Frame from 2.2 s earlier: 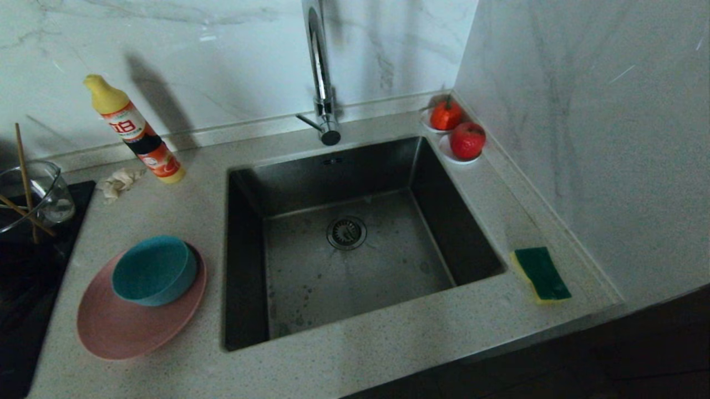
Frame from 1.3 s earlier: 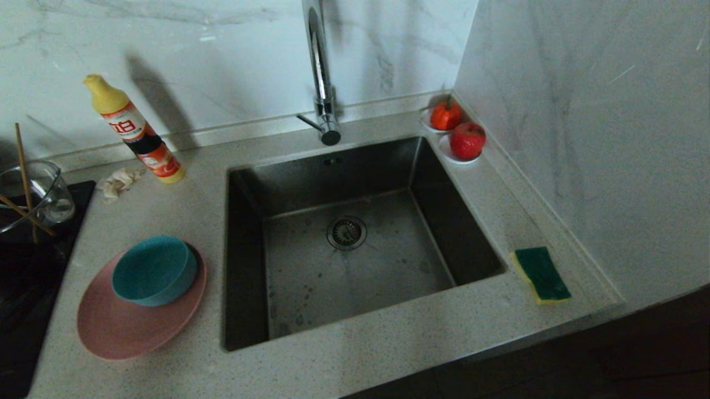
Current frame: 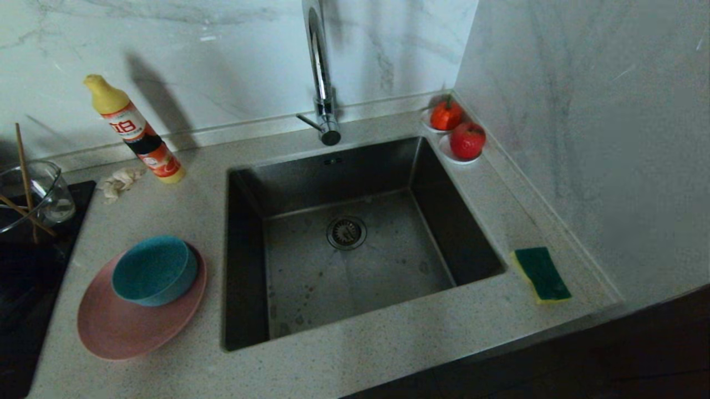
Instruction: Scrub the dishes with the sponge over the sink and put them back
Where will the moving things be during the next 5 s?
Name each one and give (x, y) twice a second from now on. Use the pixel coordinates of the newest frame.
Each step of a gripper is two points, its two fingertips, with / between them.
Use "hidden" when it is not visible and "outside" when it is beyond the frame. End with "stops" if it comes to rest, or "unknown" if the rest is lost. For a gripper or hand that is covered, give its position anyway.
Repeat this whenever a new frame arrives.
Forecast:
robot's left gripper: outside outside (83, 180)/(84, 179) (132, 179)/(133, 179) (140, 178)/(170, 169) (127, 171)/(173, 156) (127, 174)/(175, 157) (133, 166)/(181, 149) (136, 159)/(183, 144) (137, 150)/(184, 136) (140, 150)/(186, 136)

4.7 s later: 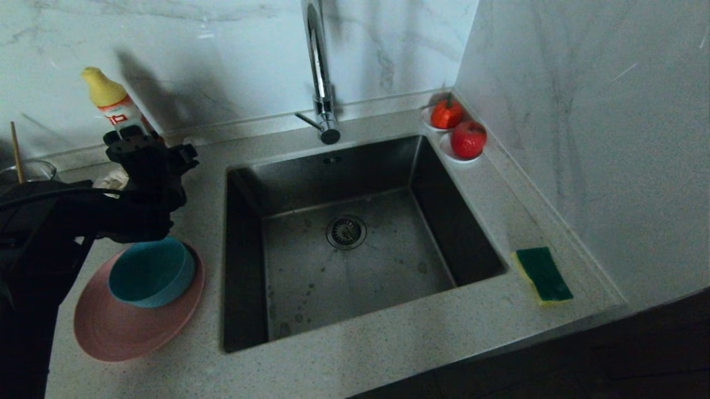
yellow and orange dish soap bottle: (134, 127) (134, 126) (135, 125) (139, 124) (140, 123) (131, 115) (103, 86) (76, 42) (50, 5) (51, 2) (64, 4)
robot's left gripper: (141, 154)/(186, 140) (141, 148)/(186, 134) (142, 147)/(187, 132) (153, 147)/(178, 139) (155, 147)/(178, 140) (147, 137)/(170, 130) (128, 120)/(153, 111) (110, 89)/(140, 81) (83, 55)/(125, 52) (79, 35)/(132, 46) (98, 49)/(148, 69)

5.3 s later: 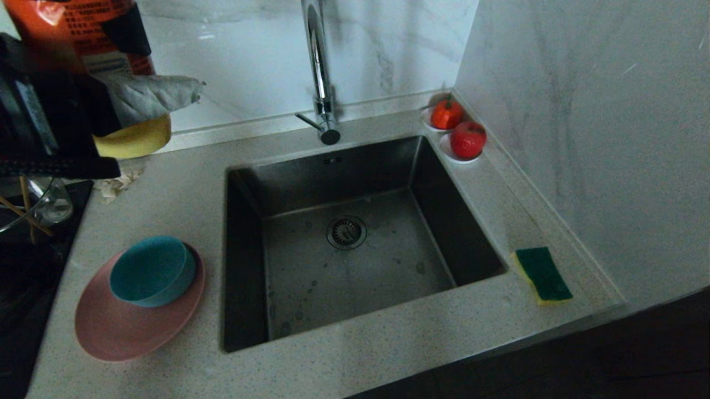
yellow and orange dish soap bottle: (72, 6) (191, 2) (314, 10) (446, 44) (521, 98) (556, 161) (560, 225) (550, 286) (535, 320) (523, 342) (513, 361)
robot's left gripper: (144, 57)/(190, 80) (223, 25)/(268, 46) (325, 53)/(368, 76) (412, 113)/(452, 141) (452, 172)/(489, 204) (471, 223)/(504, 260) (467, 267)/(495, 306) (469, 300)/(495, 342) (463, 326)/(486, 366) (452, 345)/(471, 386) (450, 353)/(467, 393)

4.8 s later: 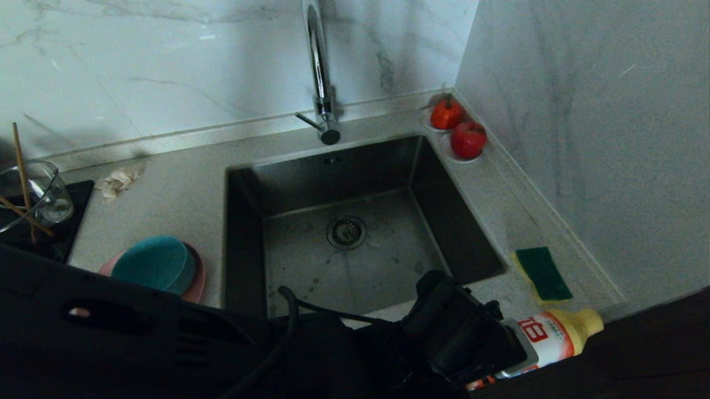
yellow and orange dish soap bottle: (516, 355) (508, 367) (501, 368) (499, 349) (493, 344) (487, 328) (489, 311) (493, 290) (481, 293) (480, 286) (479, 284)
robot's left gripper: (451, 349)/(469, 390) (442, 363)/outside (442, 356)/(457, 396) (444, 338)/(459, 376) (436, 329)/(449, 367) (439, 316)/(452, 352) (443, 300)/(457, 332) (452, 282)/(468, 312) (438, 288)/(453, 318) (441, 278)/(456, 307) (439, 279)/(454, 308)

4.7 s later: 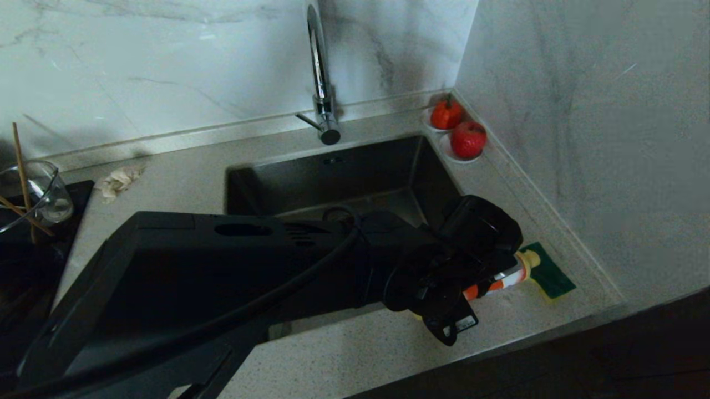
robot's left gripper: (440, 279)/(455, 308) (438, 279)/(454, 308) (436, 279)/(451, 308) (443, 271)/(459, 300) (439, 276)/(454, 305) (441, 269)/(457, 298) (445, 266)/(461, 294) (441, 271)/(457, 299) (445, 264)/(461, 293) (441, 269)/(457, 298) (444, 263)/(460, 292)

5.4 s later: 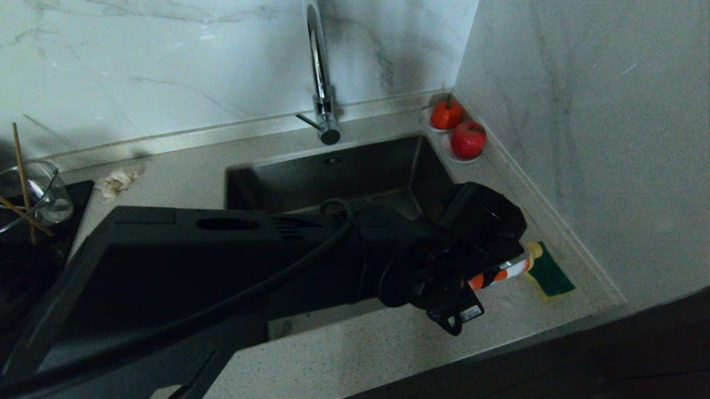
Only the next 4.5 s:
yellow and orange dish soap bottle: (487, 276) (490, 262) (489, 237) (477, 176) (425, 61) (241, 10) hidden hidden hidden hidden
robot's left gripper: (445, 267)/(462, 296) (451, 263)/(473, 288) (452, 243)/(482, 264) (442, 203)/(479, 221) (395, 110)/(446, 120) outside outside outside outside outside

